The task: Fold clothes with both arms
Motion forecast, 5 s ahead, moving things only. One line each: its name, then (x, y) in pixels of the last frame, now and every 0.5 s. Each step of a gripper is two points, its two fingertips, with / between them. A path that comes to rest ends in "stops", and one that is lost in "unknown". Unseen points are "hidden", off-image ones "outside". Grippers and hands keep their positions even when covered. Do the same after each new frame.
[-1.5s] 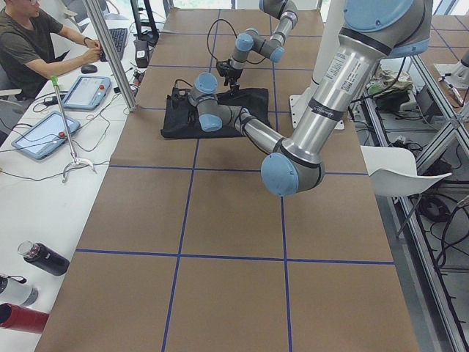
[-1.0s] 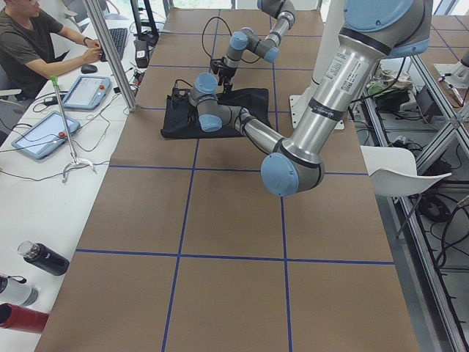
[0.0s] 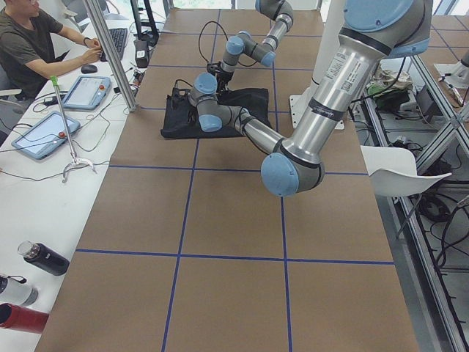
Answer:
robot's right gripper: (220, 97)/(218, 92) (221, 97)/(219, 94) (221, 97)/(220, 95) (221, 96)/(220, 96) (222, 91)/(222, 91) (223, 88)/(223, 88) (223, 89)/(221, 84) (222, 91)/(218, 81) (217, 93)/(214, 82) (214, 93)/(211, 83) (208, 90)/(205, 79)

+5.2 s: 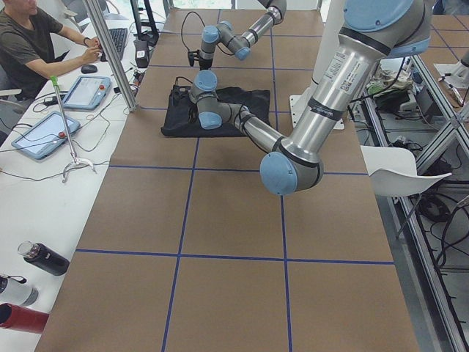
robot's left gripper: (190, 120)/(190, 102) (190, 118)/(190, 101) (193, 110)/(195, 91) (208, 113)/(208, 95) (232, 118)/(229, 99) (254, 126)/(249, 109) (265, 134)/(260, 118) (270, 134)/(266, 119) (273, 133)/(269, 119) stops
robot's right gripper: (205, 85)/(202, 75) (201, 80)/(198, 70) (200, 76)/(199, 69) (212, 69)/(214, 64) (229, 71)/(232, 68) (237, 75)/(239, 73) stops

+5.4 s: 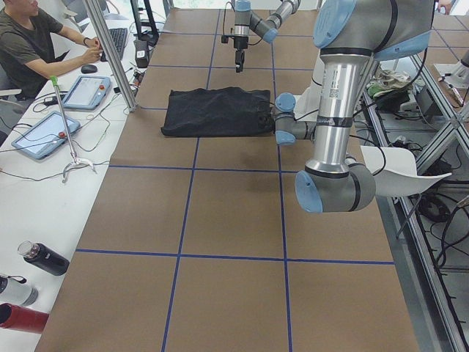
robot's left gripper: (273, 130)/(270, 122) (272, 129)/(270, 124) (271, 131)/(269, 123) (270, 130)/(268, 123) (269, 126)/(269, 125) (269, 122)/(269, 122) stops
robot's right gripper: (239, 73)/(241, 71) (239, 73)/(241, 71) (239, 73)/(241, 71) (238, 73)/(241, 71) (239, 74)/(242, 72) (244, 81)/(249, 79) (255, 92)/(261, 86) (258, 94)/(264, 87) (259, 95)/(264, 87) (261, 95)/(265, 88) (262, 96)/(266, 88)

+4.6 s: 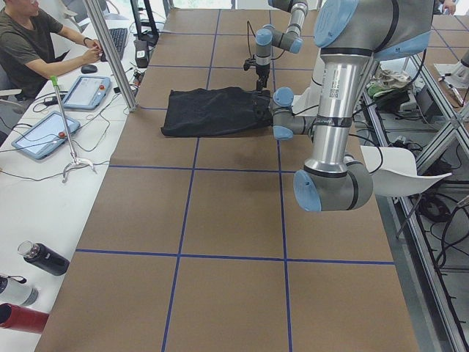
black garment: (216, 112) (216, 112) (216, 112) (216, 112) (216, 112) (216, 112) (216, 112) (216, 111) (215, 111) (222, 109) (229, 108)
robot's left gripper: (269, 119)/(269, 119) (269, 120)/(269, 119) (269, 120)/(269, 119) (269, 119)/(269, 119) (269, 119)/(269, 118) (269, 119)/(269, 118) (269, 119)/(269, 118) (268, 117)/(268, 117) (268, 111)/(268, 111) (270, 110)/(270, 110) (276, 112)/(276, 112)
robot's right gripper: (261, 95)/(265, 88) (262, 97)/(266, 89) (263, 97)/(267, 89) (263, 97)/(267, 90) (264, 97)/(267, 91) (264, 97)/(266, 93) (264, 95)/(264, 95) (263, 94)/(264, 94) (264, 92)/(265, 92) (275, 86)/(275, 86) (282, 84)/(282, 84)

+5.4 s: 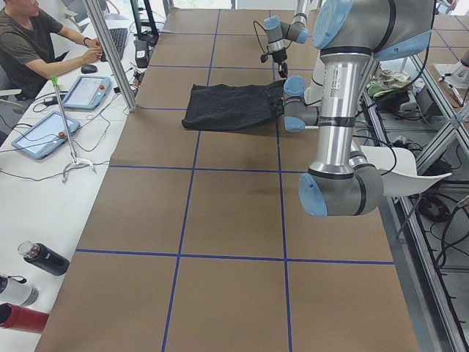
black garment: (234, 106) (239, 107) (237, 107) (231, 106) (226, 105) (224, 106) (222, 106) (221, 107) (220, 108) stops
robot's left gripper: (288, 111)/(288, 111) (297, 107)/(297, 107) (286, 100)/(286, 99) (260, 93)/(260, 93) (226, 100)/(226, 100) (213, 109)/(213, 109) (208, 108)/(208, 107) (204, 106)/(204, 106) (201, 107)/(201, 107) (196, 112)/(196, 112) (192, 116)/(192, 116)
robot's right gripper: (287, 83)/(288, 83) (291, 79)/(291, 79) (277, 76)/(278, 76) (257, 70)/(257, 70) (232, 70)/(233, 70) (219, 75)/(219, 75) (212, 74)/(213, 74) (208, 72)/(208, 72) (206, 76)/(206, 76) stops

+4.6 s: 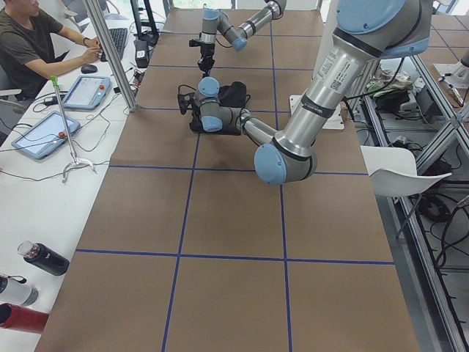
robot's left gripper: (195, 113)/(195, 113) (192, 116)/(192, 115) (192, 119)/(190, 107) (187, 121)/(184, 104) (187, 125)/(183, 108) (187, 129)/(184, 112) stops
robot's right gripper: (206, 78)/(206, 78) (205, 79)/(205, 79) (198, 77)/(206, 75) (196, 75)/(205, 73) (202, 78)/(205, 75) (208, 86)/(206, 81) (212, 92)/(209, 87) (213, 94)/(212, 91) (212, 94)/(210, 91) (213, 96)/(211, 93) (213, 96)/(212, 95)

